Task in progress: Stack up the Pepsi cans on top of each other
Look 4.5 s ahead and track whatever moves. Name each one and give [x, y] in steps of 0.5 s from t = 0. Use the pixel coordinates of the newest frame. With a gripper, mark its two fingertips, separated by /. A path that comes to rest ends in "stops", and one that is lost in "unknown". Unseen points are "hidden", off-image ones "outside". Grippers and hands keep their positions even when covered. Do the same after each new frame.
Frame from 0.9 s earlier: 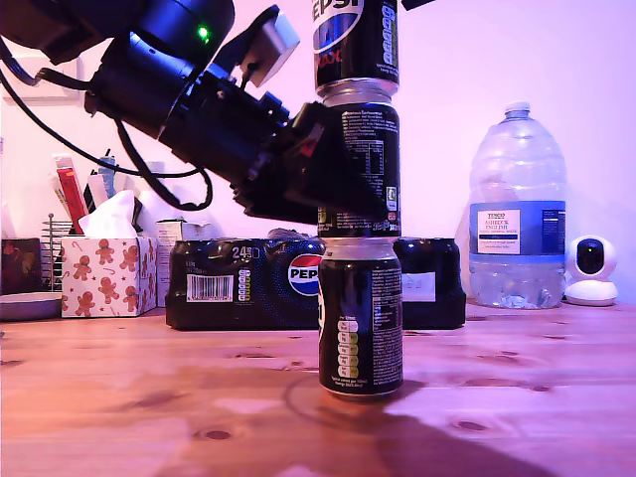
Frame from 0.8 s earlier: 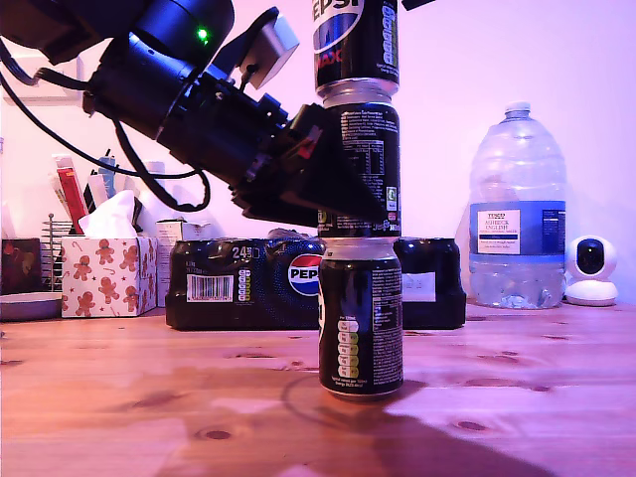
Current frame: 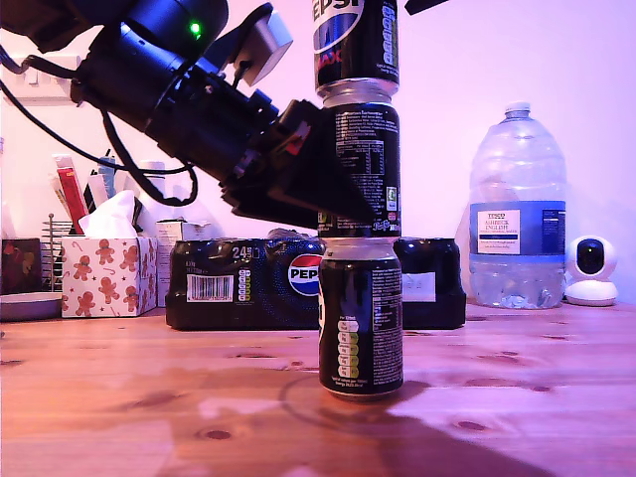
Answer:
left gripper: [376, 218]/[338, 229] [347, 201]/[312, 211] [290, 175]/[258, 186] [236, 140]/[211, 152] [209, 130]/[202, 134] [144, 112]/[139, 115] [77, 60]/[73, 64] [39, 57]/[35, 63] [16, 55]/[12, 63] outside
right gripper: [408, 12]/[405, 0] [413, 15]/[414, 0] [474, 8]/[479, 0] [534, 2]/[543, 0] [527, 1]/[532, 0] outside outside outside outside outside

